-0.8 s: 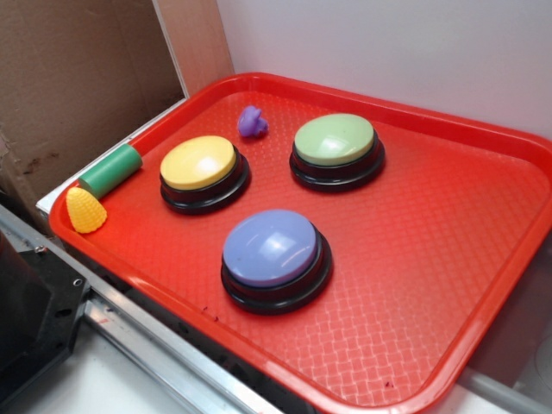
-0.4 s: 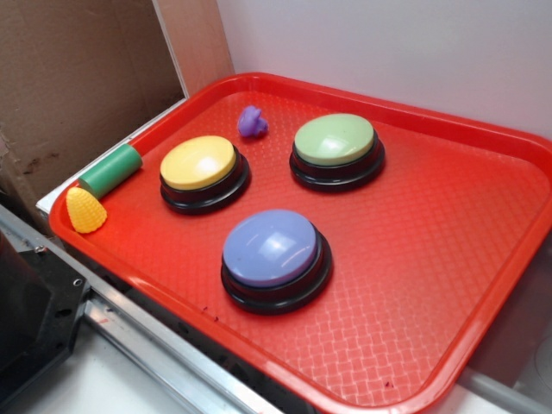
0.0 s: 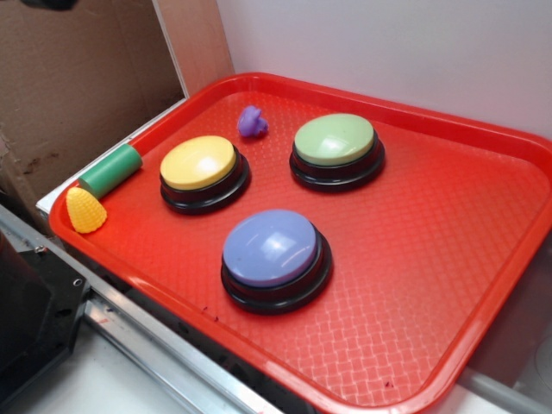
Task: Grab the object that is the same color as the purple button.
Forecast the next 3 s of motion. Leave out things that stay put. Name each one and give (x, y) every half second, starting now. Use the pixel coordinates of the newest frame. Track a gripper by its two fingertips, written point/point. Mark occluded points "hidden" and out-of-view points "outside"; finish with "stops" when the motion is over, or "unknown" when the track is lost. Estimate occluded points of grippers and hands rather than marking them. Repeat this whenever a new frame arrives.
small purple toy: (252, 122) (252, 122) (252, 122) (252, 122) (250, 123) (231, 89) (204, 32)
robot's right gripper: outside/(65, 3) (97, 31)/(157, 32) (176, 79)/(237, 74) (220, 117)/(278, 110) (230, 127)/(277, 121) (227, 104)/(261, 105) (204, 44)/(239, 44)

